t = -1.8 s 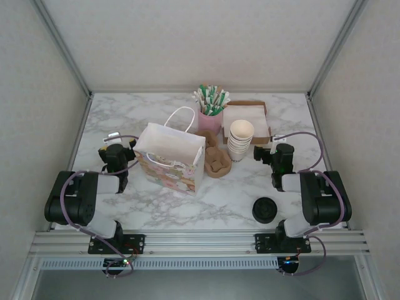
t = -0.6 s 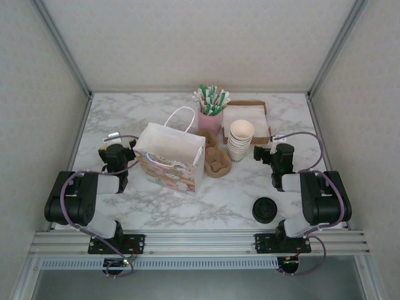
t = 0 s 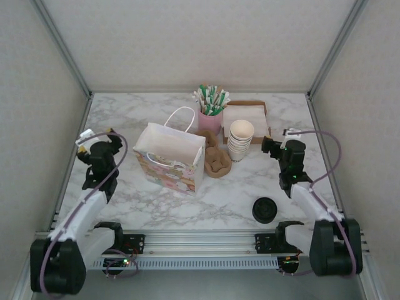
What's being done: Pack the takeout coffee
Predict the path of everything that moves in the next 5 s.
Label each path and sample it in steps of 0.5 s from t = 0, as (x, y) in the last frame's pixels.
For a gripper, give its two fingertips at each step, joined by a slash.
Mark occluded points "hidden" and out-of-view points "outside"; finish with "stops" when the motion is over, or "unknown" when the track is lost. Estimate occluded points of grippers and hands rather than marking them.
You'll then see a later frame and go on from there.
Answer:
black paper coffee cup: (241, 135) (241, 135) (241, 135) (241, 135) (241, 135) (241, 135) (241, 135) (240, 135) (239, 134) (243, 127) (246, 123)
left gripper: (81, 148)/(110, 129) (75, 141)/(83, 138) (92, 142)/(109, 138) (107, 143)/(133, 137) stops
right gripper: (267, 137)/(292, 141) (287, 143)/(307, 151) (276, 135)/(294, 138) (263, 127)/(280, 126) (254, 127)/(269, 128) (249, 129)/(262, 130) (248, 131)/(257, 132) (248, 132)/(253, 133) (248, 131)/(251, 132) (251, 124)/(254, 125) (255, 122)/(258, 123)

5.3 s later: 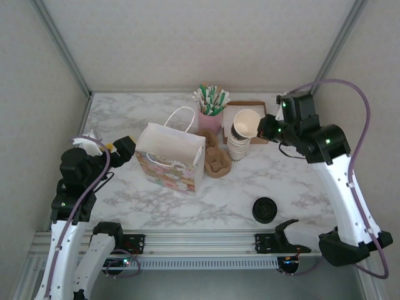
black paper coffee cup: (246, 125) (241, 156) (242, 177) (248, 178) (256, 172) (260, 169) stops
right gripper: (258, 126)/(261, 127) (253, 156)/(256, 157) (251, 177)/(254, 178) (255, 179)/(258, 180) (261, 173)/(264, 175) (263, 170)/(270, 173) (261, 168)/(276, 174) (258, 181)/(278, 187) (255, 193)/(278, 198) (253, 204)/(277, 208) (251, 209)/(277, 211)

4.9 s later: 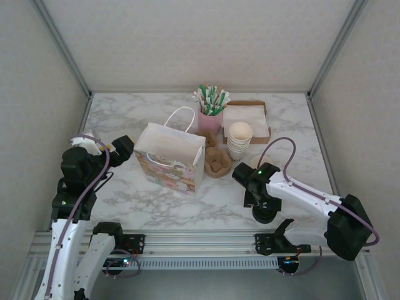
black cup lid: (265, 209) (265, 209) (265, 209) (265, 209) (273, 214) (275, 216) (276, 216) (273, 212) (277, 212) stops
stack of black lids: (264, 211) (264, 211) (264, 211) (264, 211) (271, 215) (274, 217) stops
right gripper: (251, 209)/(277, 211) (252, 209)/(277, 211) (252, 209)/(277, 211) (254, 209)/(276, 211) (258, 208)/(277, 210) (260, 210)/(281, 215) (261, 212)/(282, 217) (257, 207)/(278, 213) (260, 205)/(280, 211) (263, 205)/(281, 212) (265, 206)/(283, 214)

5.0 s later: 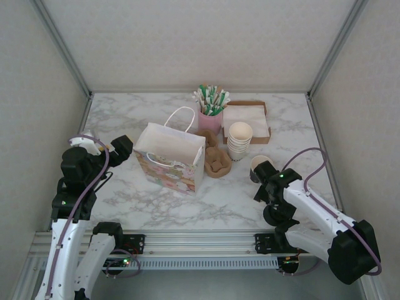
black cup lid: (277, 212) (268, 209) (259, 202) (256, 201) (256, 202) (258, 200) (258, 200) (257, 198) (256, 197) stops
stack of black lids: (275, 214) (266, 211) (257, 205) (255, 204) (255, 204) (256, 203) (257, 203) (255, 202) (253, 201) (251, 202) (249, 204)
left gripper: (109, 144)/(131, 138) (108, 144)/(130, 138) (108, 144)/(129, 138) (107, 145)/(128, 139) (106, 145)/(127, 139) (104, 147)/(124, 141) (135, 145)/(143, 148) (169, 162)/(171, 169) (203, 187)/(205, 196) (229, 205)/(231, 215) (238, 203)/(238, 218)
right gripper: (265, 206)/(283, 214) (258, 201)/(275, 210) (250, 194)/(267, 203) (247, 198)/(266, 206) (247, 200)/(266, 207) (248, 197)/(266, 206) (248, 197)/(267, 206) (248, 196)/(265, 205) (248, 193)/(263, 205) (248, 191)/(261, 205) (249, 190)/(260, 210)

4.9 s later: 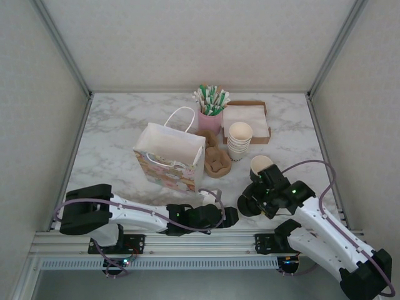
left gripper: (237, 204)/(237, 218) (244, 196)/(244, 215) (247, 197)/(246, 216) stops

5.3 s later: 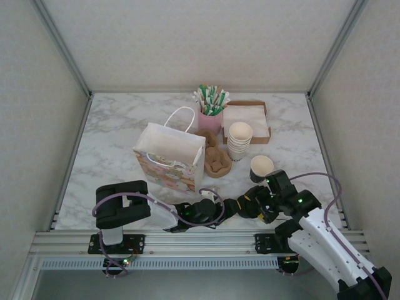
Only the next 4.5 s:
black cup lid: (255, 197) (254, 193) (256, 184) (258, 174) (261, 164) stops
left gripper: (249, 199)/(248, 216) (248, 198)/(246, 217) (238, 200)/(239, 214) (226, 197)/(233, 208) (214, 194)/(228, 203) (211, 193)/(226, 201) stops
right gripper: (254, 187)/(259, 214) (250, 184)/(261, 209) (250, 176)/(262, 196) (250, 169)/(267, 182) (251, 162)/(272, 168) (251, 161)/(274, 164) (250, 161)/(274, 165) (249, 163)/(276, 166) stops

